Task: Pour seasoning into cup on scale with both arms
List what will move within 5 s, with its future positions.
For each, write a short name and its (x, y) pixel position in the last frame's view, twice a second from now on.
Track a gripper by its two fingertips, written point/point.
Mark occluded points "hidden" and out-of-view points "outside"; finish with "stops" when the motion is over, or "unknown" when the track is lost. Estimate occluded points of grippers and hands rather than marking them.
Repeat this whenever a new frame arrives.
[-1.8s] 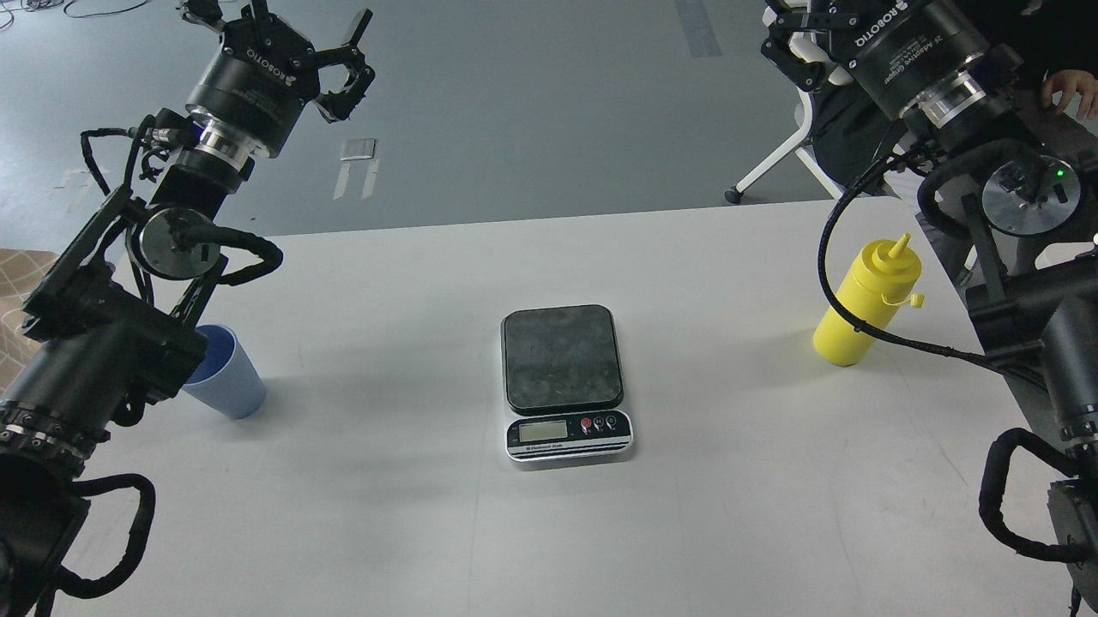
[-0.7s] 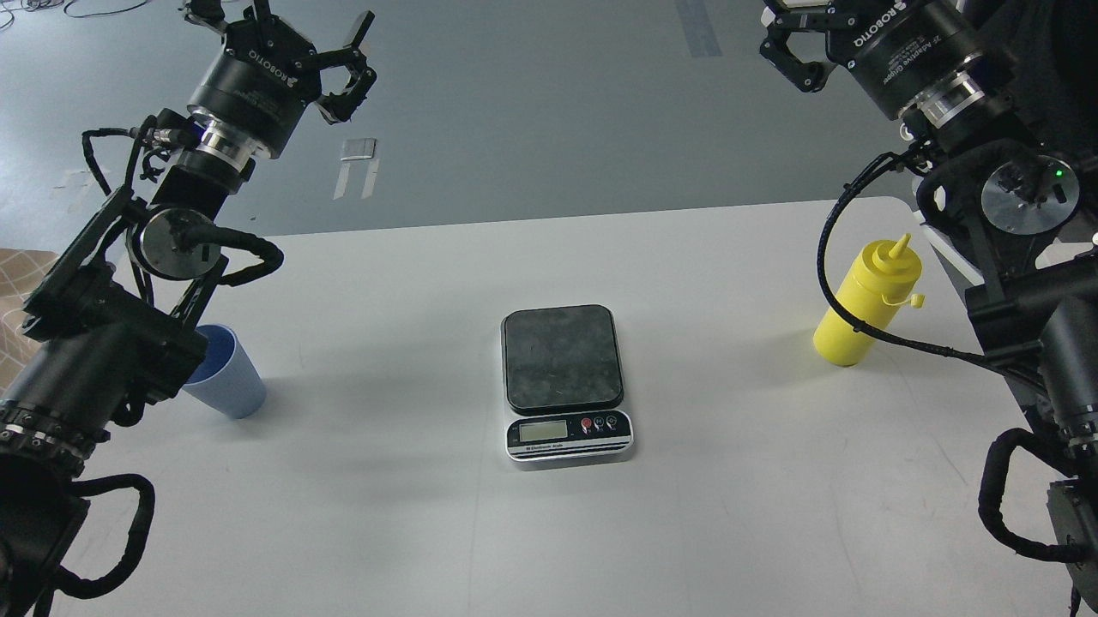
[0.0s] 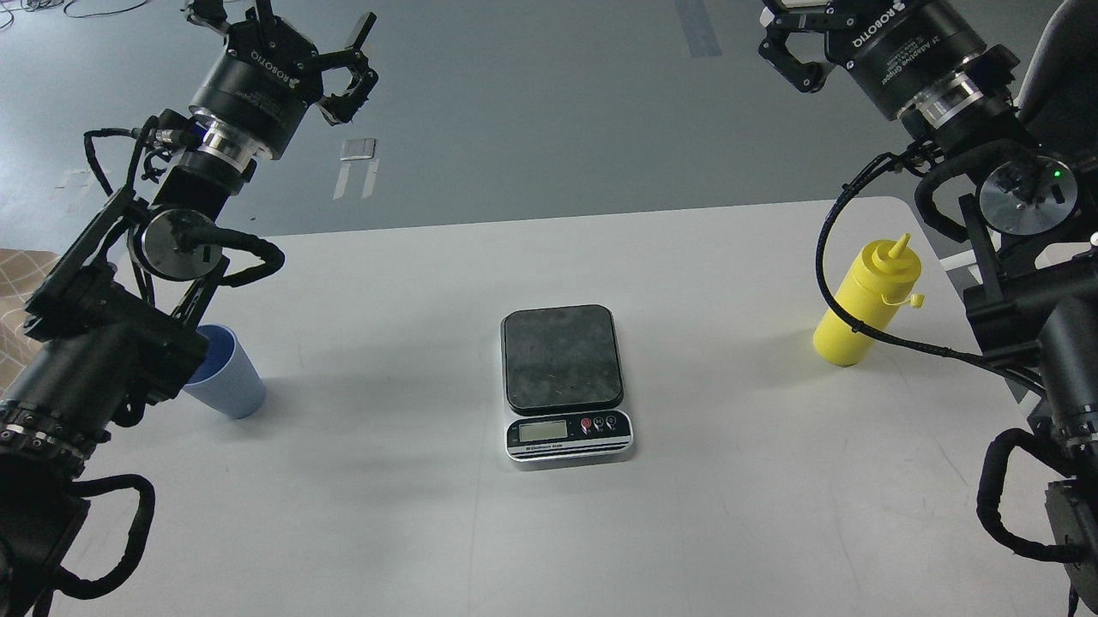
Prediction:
robot's left gripper: outside/(364, 11) outside/(365, 12) outside/(365, 12) outside/(371, 16) outside/(370, 29) (354, 14)/(329, 59) (251, 189)/(186, 183) (191, 271)/(124, 256) (202, 316)/(140, 300) (199, 331)/(137, 317) (204, 337)/(154, 328)

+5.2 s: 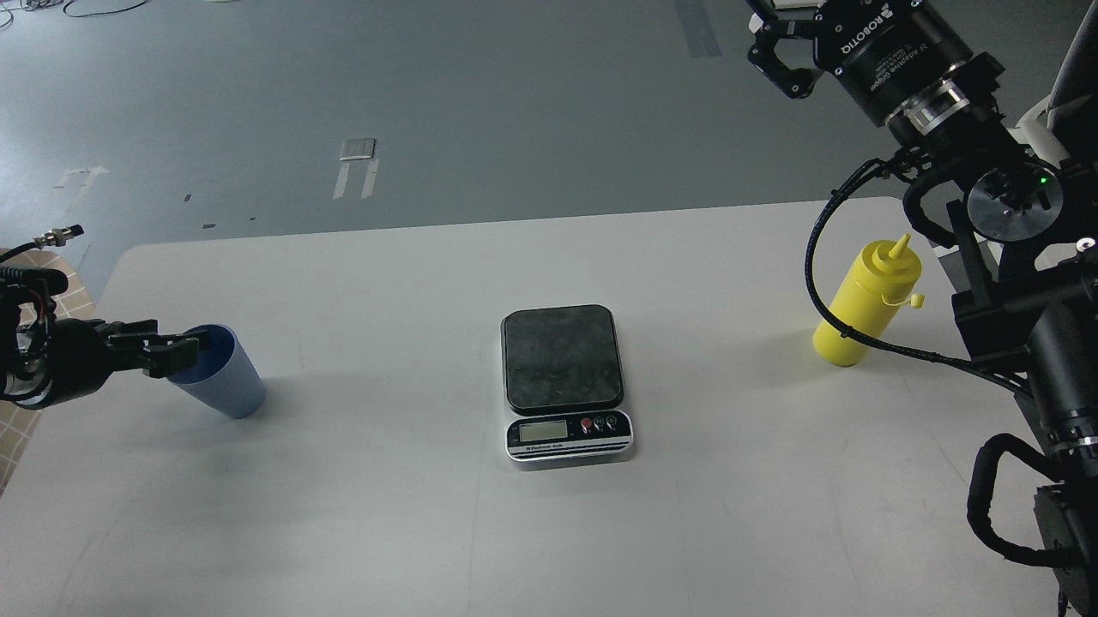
blue ribbed cup: (214, 370) (220, 369) (279, 286) (418, 158) (540, 234) (551, 289) (538, 305) (541, 311) stops
robot's left gripper: (204, 338)/(163, 330) (186, 350)/(186, 350) (206, 256)/(206, 256) (401, 119)/(401, 119) (526, 210)/(526, 210) (531, 263)/(531, 263) (521, 277)/(521, 277) (530, 280)/(530, 280) (529, 284)/(529, 284) (534, 286)/(521, 278) (548, 292)/(508, 266)

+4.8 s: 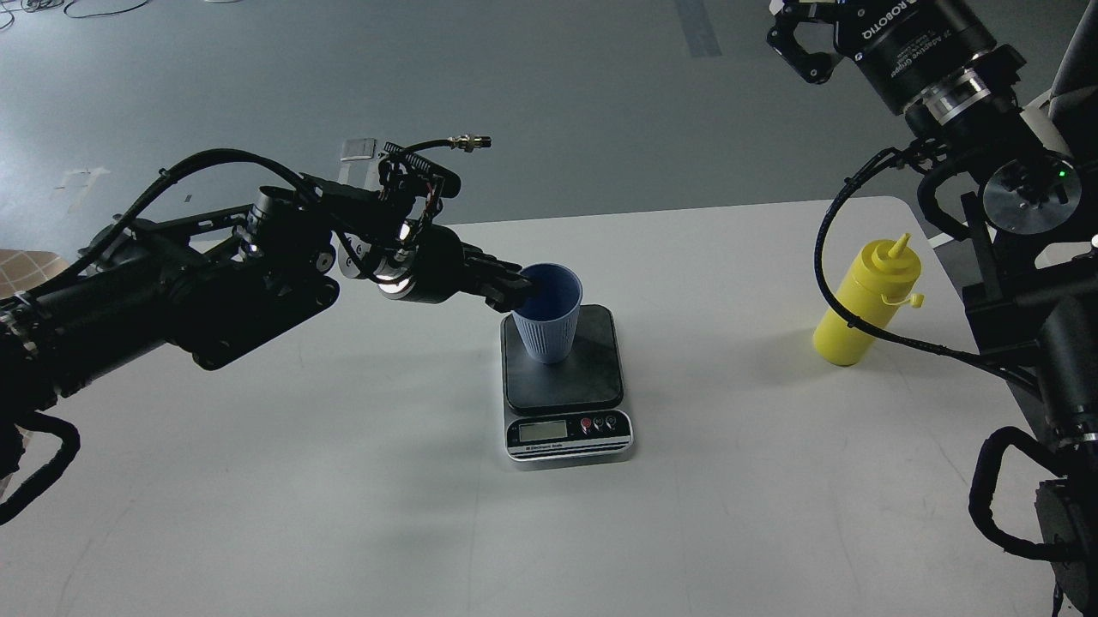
robot's left gripper: (541, 290)/(517, 274) (559, 270)/(511, 249) (529, 45)/(489, 80) outside outside/(254, 56) outside/(263, 63) (188, 5)/(271, 70) (194, 11)/(276, 76) (197, 16)/(278, 80) (208, 21)/(287, 85) (209, 22)/(288, 86)
robot's right gripper: outside outside outside outside outside outside outside outside/(1085, 200) outside/(1069, 307) (1038, 298)/(946, 320) (953, 315)/(876, 332)

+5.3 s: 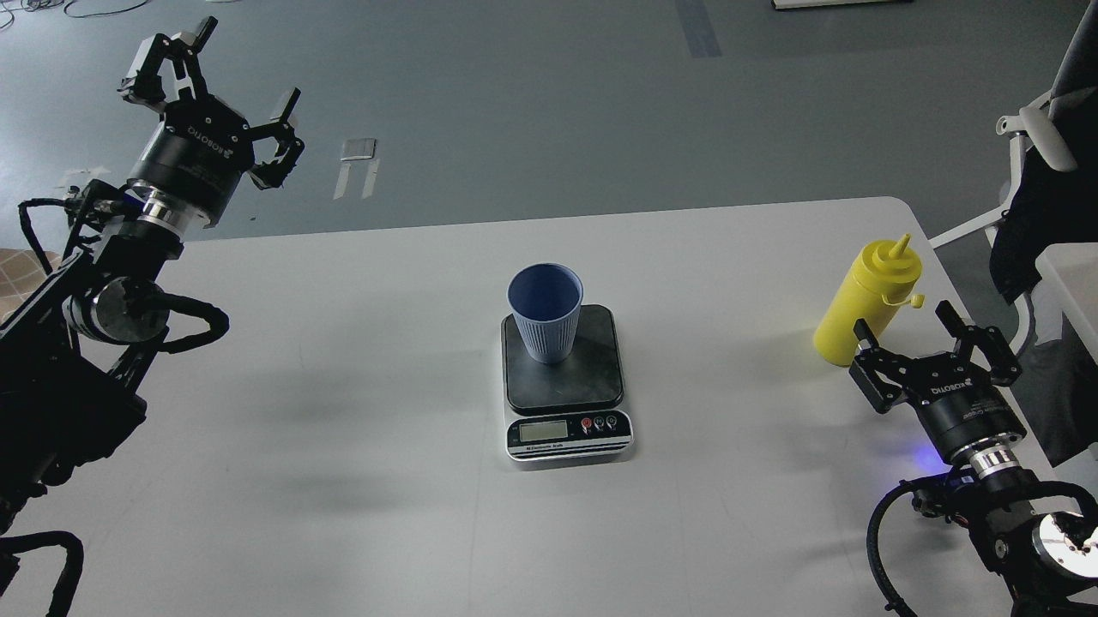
yellow squeeze bottle: (866, 302) (866, 302) (860, 301) (858, 275) (872, 201) (835, 140) (761, 120) (664, 120) (600, 155) (575, 166) (563, 168)
robot's right gripper: (942, 307)/(867, 322) (913, 305)/(841, 319) (894, 296)/(837, 306) (848, 287)/(825, 293) (884, 170)/(858, 185) (828, 126)/(820, 153) (746, 98)/(758, 117) (635, 109)/(656, 117) (567, 144)/(591, 146) (538, 158)/(562, 156) (538, 166)/(559, 162)

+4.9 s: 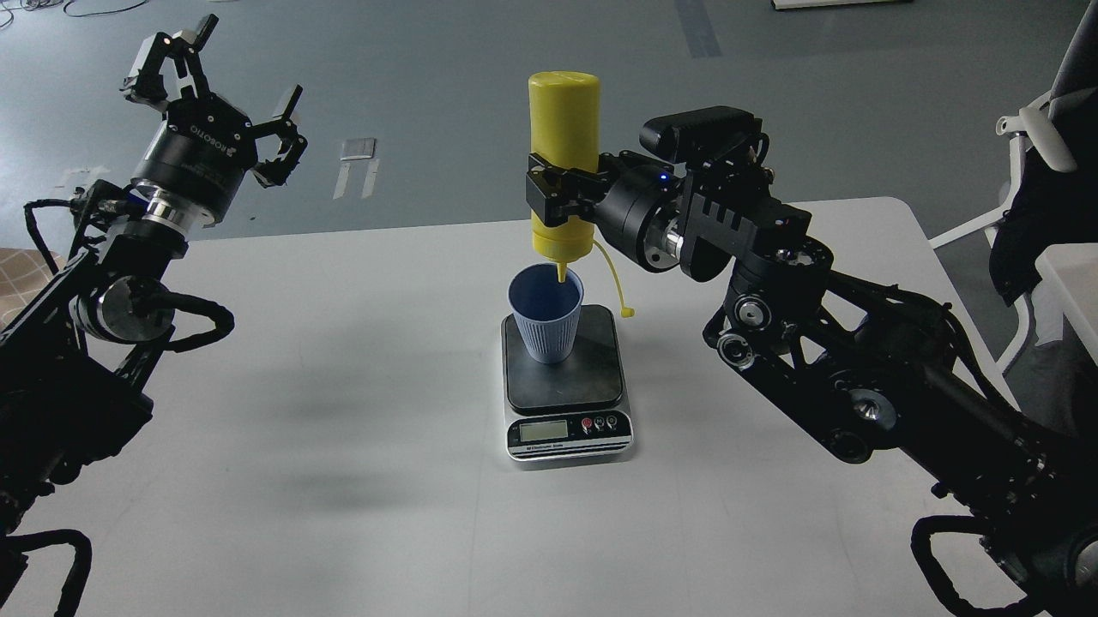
yellow squeeze bottle: (563, 168) (564, 171) (568, 168) (648, 97) (717, 72) (797, 104) (834, 185) (863, 253) (866, 274) (865, 288) (864, 297)
robot's right gripper: (536, 165)/(559, 161) (548, 165)/(548, 165) (552, 162)/(552, 162) (626, 90)/(626, 90) (697, 43)/(697, 43) (790, 85)/(790, 85) (847, 188)/(847, 188) (849, 244)/(849, 244) (852, 265)/(852, 265) (852, 281)/(852, 281) (855, 287)/(846, 288)

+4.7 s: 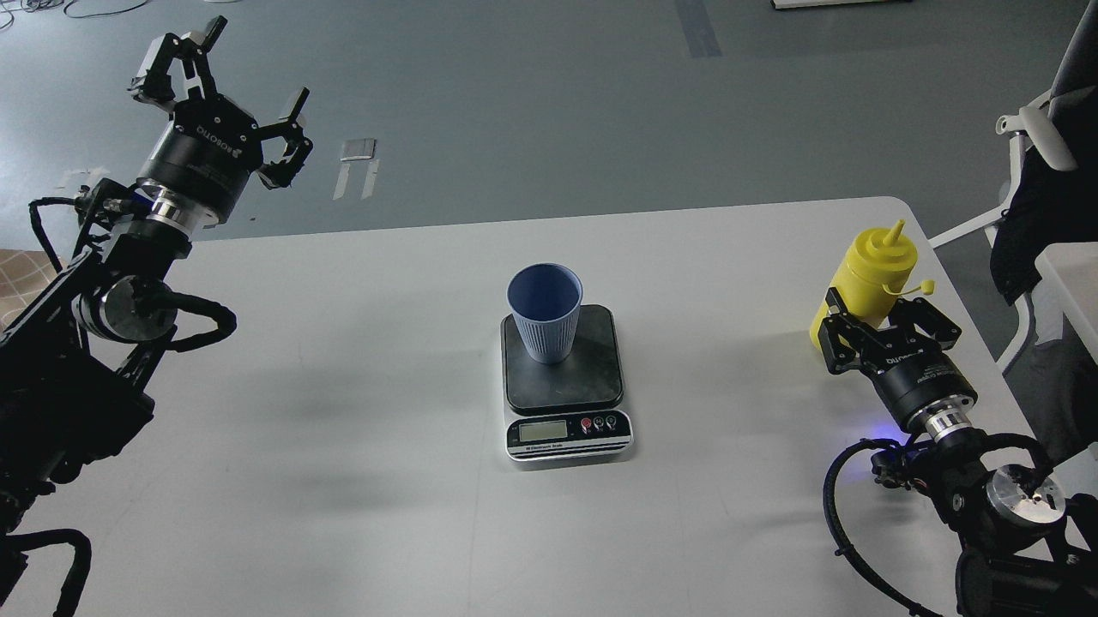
robot's left gripper: (218, 21)/(296, 85) (219, 22)/(298, 86) (219, 23)/(298, 86) (217, 22)/(296, 85) (215, 19)/(294, 83) (217, 20)/(296, 83) (214, 20)/(293, 84) (214, 15)/(294, 79) outside/(295, 62) outside/(322, 20) outside/(356, 9)
robot's right gripper: (851, 283)/(851, 283) (871, 289)/(832, 297) (893, 295)/(824, 308) (907, 313)/(834, 328) (936, 332)/(853, 354) (951, 347)/(862, 372) (990, 311)/(891, 339) (1035, 172)/(917, 228) outside/(899, 37) outside/(714, 23) outside/(687, 4)

